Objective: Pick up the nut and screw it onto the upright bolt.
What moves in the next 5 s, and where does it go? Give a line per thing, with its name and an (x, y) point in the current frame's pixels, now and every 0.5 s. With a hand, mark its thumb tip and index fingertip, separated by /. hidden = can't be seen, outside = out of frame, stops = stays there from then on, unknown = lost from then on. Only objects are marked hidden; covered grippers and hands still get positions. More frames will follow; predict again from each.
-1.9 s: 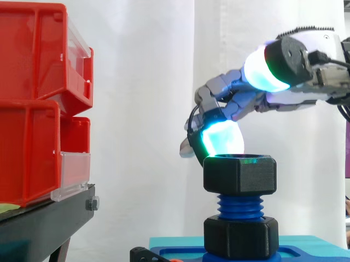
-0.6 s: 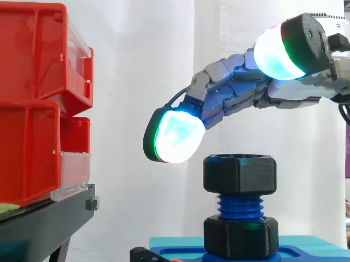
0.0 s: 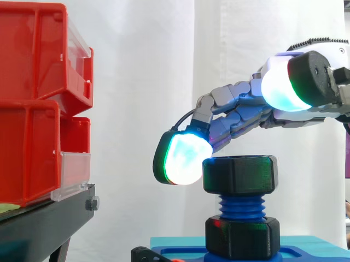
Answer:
five-fingered robot hand: (269, 90)/(180, 181) (265, 102)/(212, 187) (261, 110)/(232, 179) (260, 88)/(191, 163) (260, 83)/(177, 164) (260, 90)/(180, 178) (259, 102)/(201, 188) (261, 118)/(235, 186) (259, 105)/(196, 170) (253, 82)/(170, 162) (257, 79)/(167, 174)

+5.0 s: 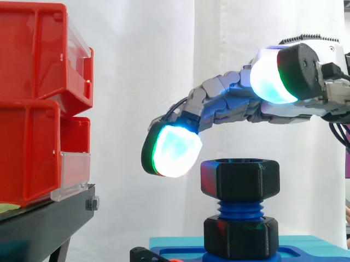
five-fingered robot hand: (257, 79)/(167, 174) (262, 90)/(177, 183) (261, 97)/(205, 183) (261, 97)/(216, 180) (263, 85)/(201, 173) (265, 73)/(186, 166) (272, 69)/(187, 169) (269, 78)/(199, 170) (269, 99)/(226, 177) (269, 110)/(238, 178) (256, 80)/(179, 150)

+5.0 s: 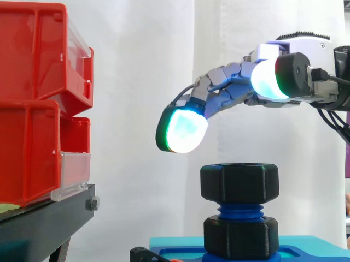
black hex nut: (240, 183) (240, 183) (240, 183) (241, 183) (242, 184) (242, 185) (242, 185) (242, 185) (242, 184) (243, 184) (249, 183)
five-fingered robot hand: (256, 80)/(179, 150) (249, 69)/(161, 150) (253, 94)/(165, 180) (253, 106)/(173, 193) (251, 110)/(187, 193) (249, 112)/(205, 190) (247, 88)/(182, 168) (247, 67)/(161, 163) (251, 61)/(161, 175) (255, 67)/(178, 185) (260, 72)/(191, 185)

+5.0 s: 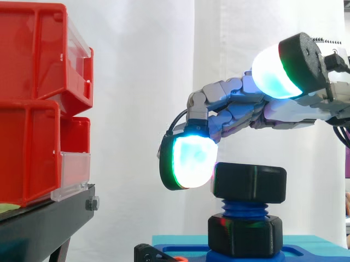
black hex nut: (249, 183) (246, 184) (242, 186) stops
five-fingered robot hand: (260, 72)/(191, 185) (260, 81)/(202, 183) (262, 87)/(207, 183) (263, 83)/(196, 172) (269, 88)/(176, 161) (285, 123)/(171, 170) (294, 144)/(178, 187) (288, 135)/(208, 198) (286, 136)/(221, 197) (285, 115)/(197, 176) (282, 97)/(183, 167)

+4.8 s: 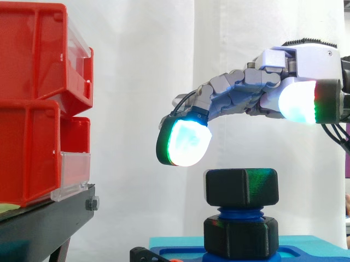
five-fingered robot hand: (284, 103)/(183, 163) (279, 89)/(182, 172) (274, 76)/(182, 182) (272, 87)/(189, 186) (271, 101)/(210, 189) (270, 100)/(220, 183) (268, 82)/(190, 162) (270, 70)/(166, 151) (276, 88)/(173, 173) (278, 102)/(185, 187) (274, 108)/(202, 188)

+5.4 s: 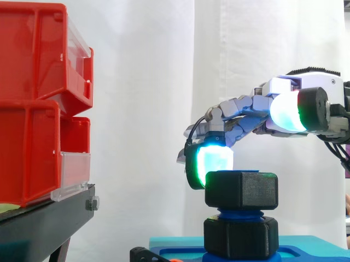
five-fingered robot hand: (275, 112)/(214, 186) (265, 68)/(173, 139) (268, 59)/(162, 144) (276, 85)/(165, 171) (275, 95)/(179, 179) (275, 108)/(205, 187) (276, 115)/(203, 184) (278, 102)/(179, 167) (283, 87)/(168, 167) (289, 103)/(176, 188) (289, 109)/(187, 191)

